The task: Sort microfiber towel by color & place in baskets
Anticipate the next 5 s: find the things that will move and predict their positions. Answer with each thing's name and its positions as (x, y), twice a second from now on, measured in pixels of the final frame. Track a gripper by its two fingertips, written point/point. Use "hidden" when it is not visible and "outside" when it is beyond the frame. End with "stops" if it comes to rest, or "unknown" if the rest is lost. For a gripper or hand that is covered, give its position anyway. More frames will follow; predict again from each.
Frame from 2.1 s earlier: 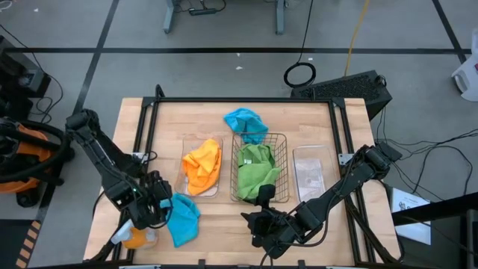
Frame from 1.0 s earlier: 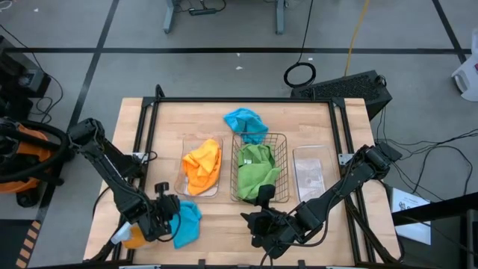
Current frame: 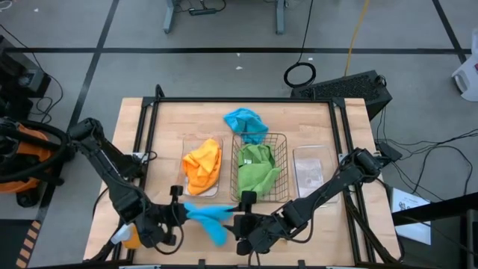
blue microfiber towel: (209, 220) (211, 214) (213, 207) (216, 205) (228, 200) (258, 182) (282, 166) (298, 164) (311, 163) (311, 168) (311, 172)
robot's left gripper: (196, 215)/(196, 216) (210, 206)/(210, 206) (215, 205)/(215, 206) (216, 205)/(216, 206) (218, 203)/(218, 206) (222, 189)/(223, 201) stops
robot's right gripper: (224, 224)/(226, 211) (220, 220)/(222, 204) (216, 216)/(220, 197) (221, 207)/(221, 205) (234, 205)/(234, 204) (265, 184)/(265, 184) (291, 169)/(292, 169) (304, 167)/(305, 166) (318, 167)/(319, 167) (319, 173)/(320, 173) (312, 175)/(319, 170)

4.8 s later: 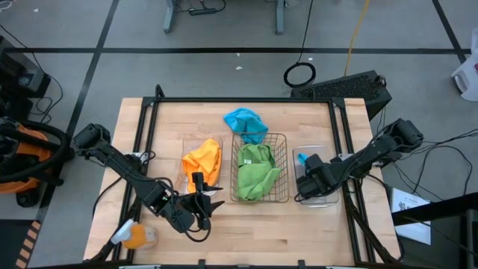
blue microfiber towel: (311, 171) (311, 172) (310, 173) (311, 174) (314, 174) (316, 169) (318, 167) (320, 168) (321, 169) stops
clear plastic bin: (315, 176) (314, 176) (314, 177) (314, 177) (317, 176) (320, 170) (322, 166) (323, 166) stops
robot's left gripper: (223, 189)/(225, 201) (223, 189)/(225, 201) (223, 189)/(224, 201) (224, 191)/(225, 203) (226, 186)/(227, 199) (226, 186)/(228, 199) (226, 187)/(227, 200) (226, 187)/(227, 200) (226, 187)/(227, 200) (226, 187)/(227, 200) (224, 168)/(228, 179)
robot's right gripper: (315, 173)/(318, 171) (306, 177)/(316, 169) (302, 184)/(309, 176) (307, 182)/(308, 181) (306, 184)/(306, 184) (314, 179)/(314, 179) (312, 180)/(312, 180) (313, 180)/(313, 180) (313, 181)/(313, 181) (313, 182)/(313, 182) (317, 181)/(317, 181)

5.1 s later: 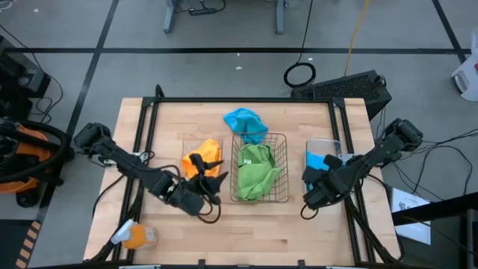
blue microfiber towel: (247, 124) (247, 124) (247, 124) (248, 125) (249, 125) (246, 134) (240, 148) (231, 160) (228, 181) (233, 189) (238, 197)
robot's left gripper: (224, 161)/(228, 172) (235, 122)/(238, 133) (232, 110)/(237, 121) (244, 111)/(249, 123) (255, 115)/(255, 116) (252, 132)/(252, 132) (239, 152)/(239, 152) (236, 168)/(236, 168) (228, 195)/(228, 196) (228, 190)/(227, 191) (232, 180)/(232, 182)
robot's right gripper: (318, 178)/(318, 178) (283, 173)/(283, 173) (278, 175)/(278, 175) (277, 176)/(277, 176) (274, 174)/(274, 174) (269, 165)/(270, 163) (259, 166)/(267, 155) (227, 176)/(231, 159) (229, 165)/(230, 163) (237, 182)/(237, 181) (242, 195)/(242, 195)

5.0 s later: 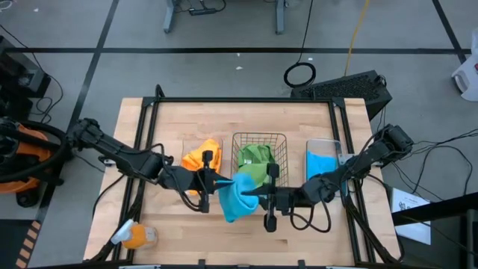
blue microfiber towel: (238, 197) (248, 208) (248, 226) (247, 216) (249, 209) (248, 205) (248, 206) (251, 211) (251, 207) stops
robot's left gripper: (232, 180)/(232, 182) (251, 183)/(250, 200) (255, 207)/(250, 224) (251, 214)/(251, 215) (250, 196)/(250, 197) (251, 199)/(251, 200) (251, 201)/(251, 201) (250, 200)/(250, 201) (252, 191)/(252, 192) (252, 193)/(252, 194) (251, 196)/(251, 196)
robot's right gripper: (242, 195)/(242, 195) (242, 196)/(242, 195) (241, 198)/(241, 198) (243, 190)/(243, 190) (257, 201)/(257, 201) (256, 208)/(257, 202) (257, 218)/(259, 200) (271, 220)/(273, 201) (265, 207)/(271, 186) (249, 207)/(252, 183) (247, 203)/(247, 195)

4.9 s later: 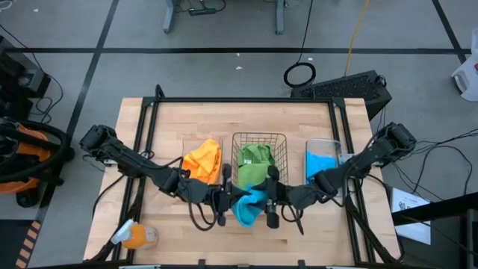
blue microfiber towel: (249, 205) (252, 208) (282, 184) (308, 164) (313, 162) (313, 163) (306, 164) (315, 164) stops
robot's left gripper: (251, 196)/(251, 196) (248, 191)/(248, 196) (240, 176)/(242, 191) (239, 177)/(240, 192) stops
robot's right gripper: (247, 203)/(248, 190) (251, 203)/(251, 202) (283, 178)/(283, 178) (313, 157)/(314, 157) (321, 157)/(322, 157) (314, 162)/(315, 162) (306, 163)/(307, 163) (322, 163)/(322, 162) (320, 165)/(325, 162) (320, 169)/(330, 162) (318, 174)/(323, 167)

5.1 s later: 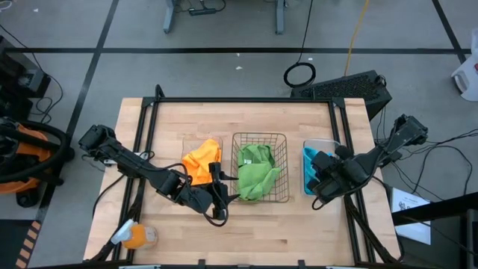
clear plastic bin: (323, 169) (323, 169) (323, 170) (323, 170) (323, 170) (323, 171) (320, 173) (320, 173) (319, 173) (314, 174) (313, 174)
robot's right gripper: (318, 170)/(322, 166) (320, 168)/(321, 168) (316, 170)/(316, 170) (309, 162)/(309, 162) (314, 168)/(314, 168) (314, 168)/(314, 168) (312, 172)/(312, 172) (318, 166)/(318, 166) (310, 168)/(310, 168) (303, 170)/(303, 170) (307, 168)/(307, 168)

